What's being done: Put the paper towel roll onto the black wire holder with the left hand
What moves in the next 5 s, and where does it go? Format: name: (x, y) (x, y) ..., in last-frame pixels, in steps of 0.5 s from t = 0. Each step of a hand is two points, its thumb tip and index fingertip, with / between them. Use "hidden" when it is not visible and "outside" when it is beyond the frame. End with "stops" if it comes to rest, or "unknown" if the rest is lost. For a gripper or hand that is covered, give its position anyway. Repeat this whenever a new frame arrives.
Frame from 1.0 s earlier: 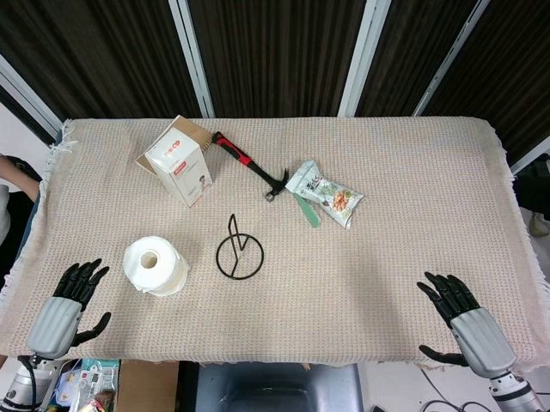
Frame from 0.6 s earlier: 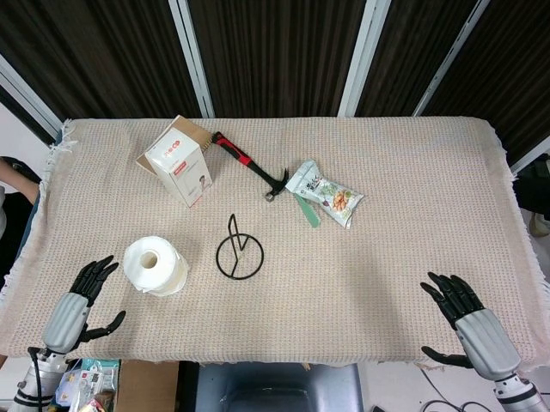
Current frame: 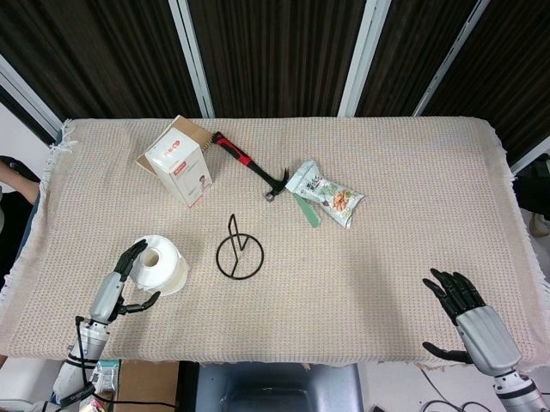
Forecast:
white paper towel roll: (158, 266) (158, 260) (153, 258) (127, 225) (172, 207) (208, 208) (221, 211) (223, 213) (225, 219) (240, 248) (237, 249)
left robot hand: (159, 293)/(147, 245) (160, 277)/(144, 235) (153, 271)/(143, 238) (127, 247)/(106, 209) (171, 238)/(153, 202) (208, 238)/(197, 202) (222, 239)/(215, 204) (225, 239)/(216, 198) (224, 239)/(211, 186) (222, 250)/(210, 195) (199, 270)/(192, 218)
right robot hand: (424, 344)/(423, 280) (425, 344)/(426, 279) (425, 346)/(425, 281) (426, 348)/(425, 283) (431, 347)/(431, 280) stops

